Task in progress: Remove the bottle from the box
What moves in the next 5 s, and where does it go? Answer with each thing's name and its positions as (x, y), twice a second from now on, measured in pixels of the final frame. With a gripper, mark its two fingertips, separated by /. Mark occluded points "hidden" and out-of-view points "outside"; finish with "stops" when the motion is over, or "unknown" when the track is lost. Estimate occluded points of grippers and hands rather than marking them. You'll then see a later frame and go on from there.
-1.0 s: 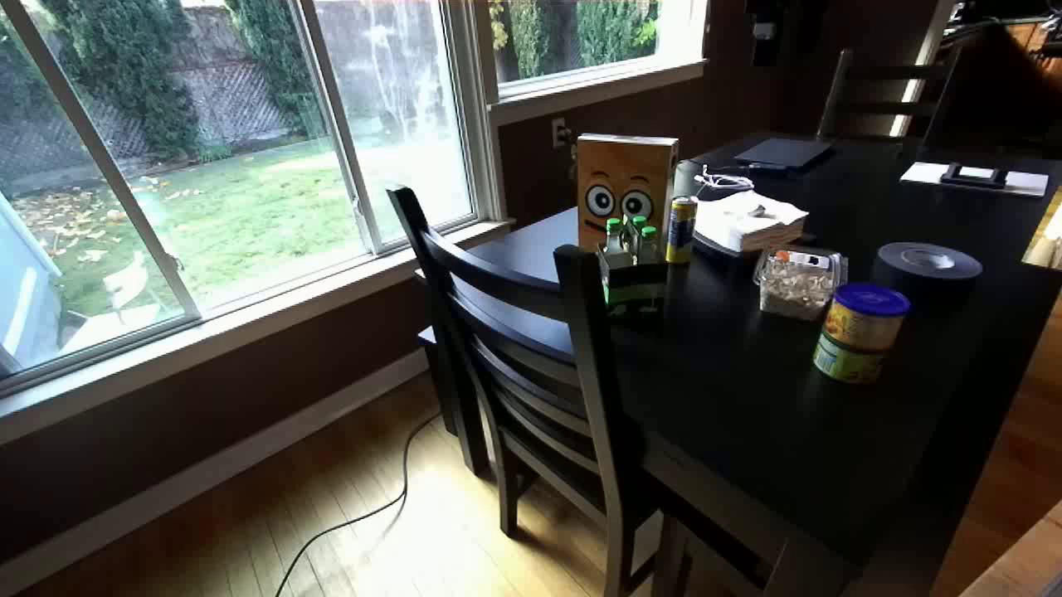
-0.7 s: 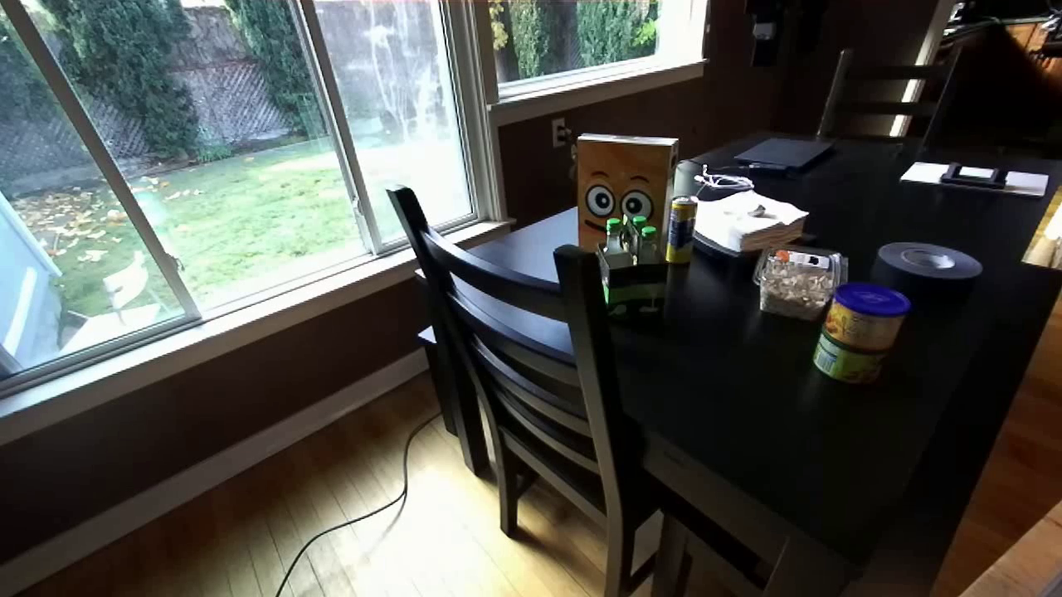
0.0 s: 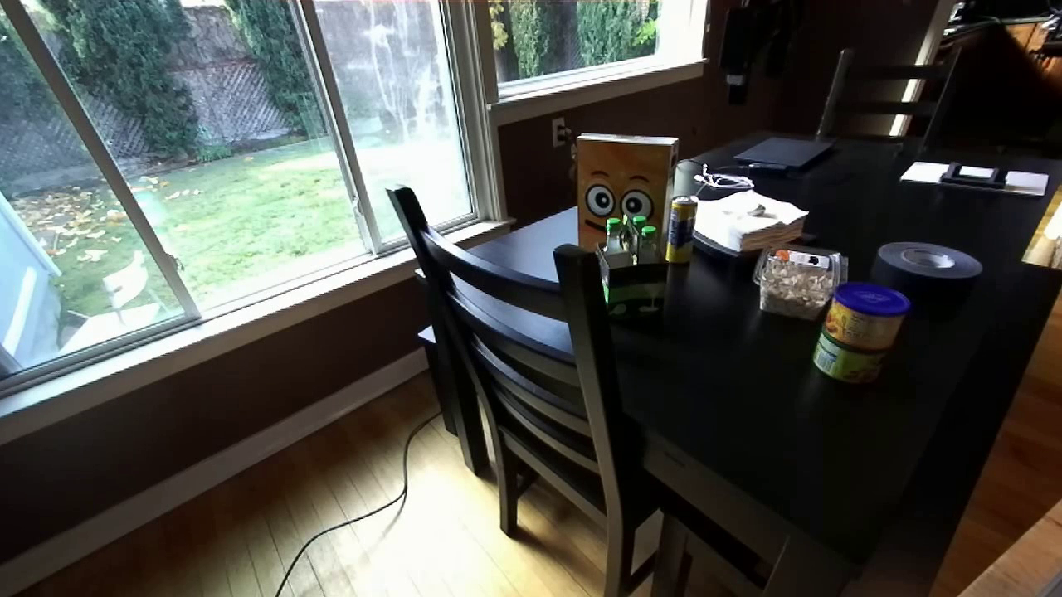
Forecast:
small green-capped bottle: (647, 272) (647, 272) (647, 272) (647, 272) (647, 272) (647, 272) (647, 272) (647, 272) (647, 272) (649, 267) (658, 239)
gripper: (773, 77)/(740, 103) (711, 130)/(692, 158) (670, 175)/(658, 199) (666, 180)/(656, 204) (667, 187)/(657, 209) (663, 218)/(657, 230) (658, 227)/(654, 236) (653, 224)/(648, 235) (648, 229)/(643, 241) (647, 235)/(645, 241) (658, 200)/(655, 207)

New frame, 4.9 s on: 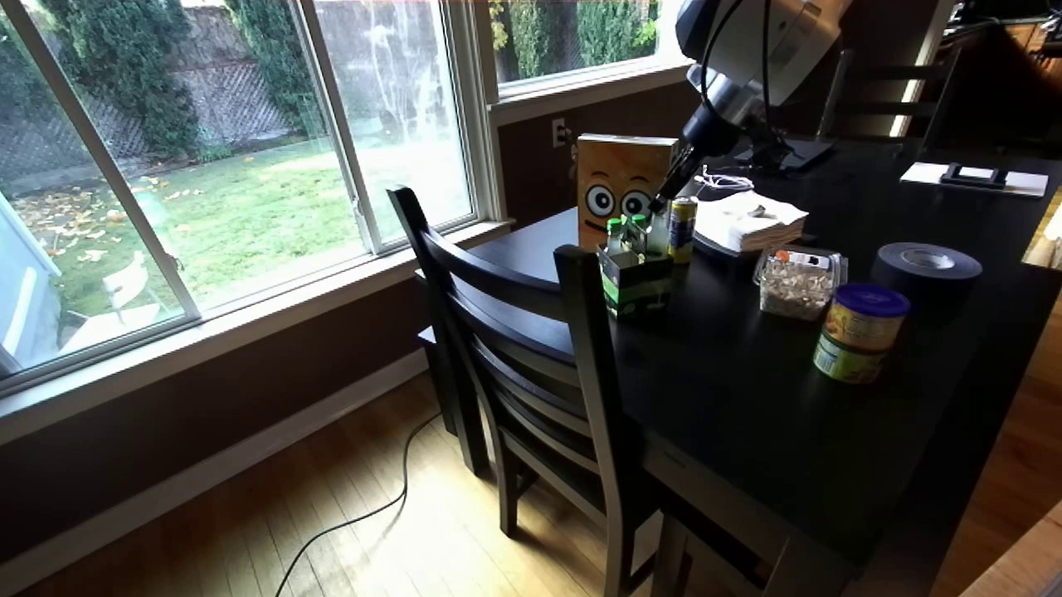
small green-capped bottle: (657, 244) (663, 212) (655, 208) (644, 230) (639, 257) (635, 277) (630, 289) (625, 300) stops
gripper: (657, 206)/(654, 213) (668, 164)/(664, 170) (658, 155)/(655, 161) (644, 183)/(642, 189) (633, 211)/(631, 217) (630, 237)/(628, 244) (621, 255)/(618, 262) (621, 264)/(619, 272) (621, 259)/(618, 274) (631, 243)/(625, 268) (648, 227)/(645, 252)

